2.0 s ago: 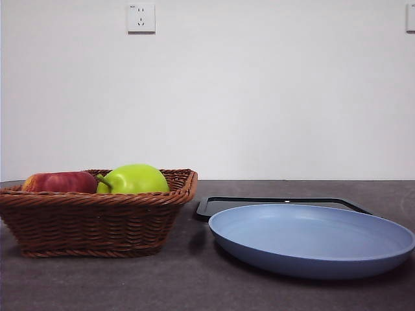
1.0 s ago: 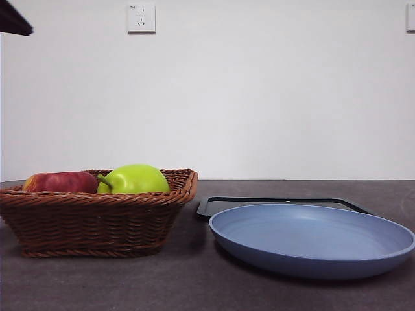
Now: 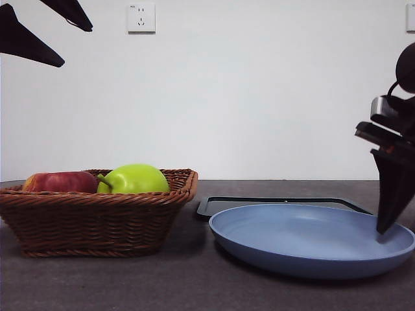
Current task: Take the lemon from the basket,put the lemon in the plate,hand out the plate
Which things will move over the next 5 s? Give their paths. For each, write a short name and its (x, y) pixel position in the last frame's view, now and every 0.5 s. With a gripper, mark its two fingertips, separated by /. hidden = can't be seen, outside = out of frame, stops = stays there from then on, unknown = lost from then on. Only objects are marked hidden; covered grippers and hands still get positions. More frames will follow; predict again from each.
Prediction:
blue plate: (312, 242) (319, 236) (328, 171) (332, 148) (328, 159) (322, 176) (319, 178) (315, 183) (284, 180) (281, 198) (281, 201)
yellow lemon: hidden hidden hidden hidden hidden (232, 80) (287, 139) (292, 156) (268, 164) (274, 185) (267, 188)
left gripper: (63, 64)/(91, 29) (65, 65)/(93, 29) (102, 116)/(138, 98) (113, 173)/(157, 166) (138, 132)/(177, 124) (208, 83)/(262, 76) (239, 97)/(293, 103) (193, 27)/(231, 40) outside outside outside
right gripper: (381, 233)/(414, 249) (392, 225)/(403, 238) outside outside outside (401, 175)/(410, 184) (398, 177)/(407, 185) (396, 178)/(404, 185) (345, 176)/(352, 178) (334, 195)/(342, 201) (327, 148)/(345, 157)

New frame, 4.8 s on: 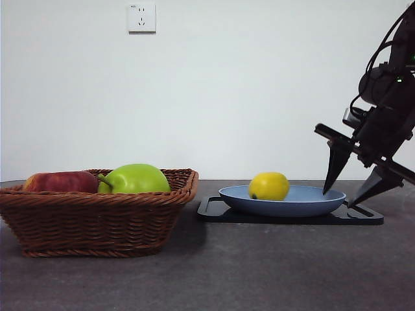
left gripper: outside outside (71, 8)/(75, 5) (26, 51)/(29, 46) (8, 59)/(10, 54) (0, 58)/(2, 53) outside outside outside outside outside
right gripper: (324, 194)/(348, 207) (330, 91)/(340, 96) (351, 21)/(354, 26) (383, 30)/(386, 37) (389, 36)/(392, 43) (388, 37)/(391, 45) (388, 37)/(391, 44) (388, 37)/(391, 45) (388, 37)/(391, 45) (388, 37)/(391, 45) outside

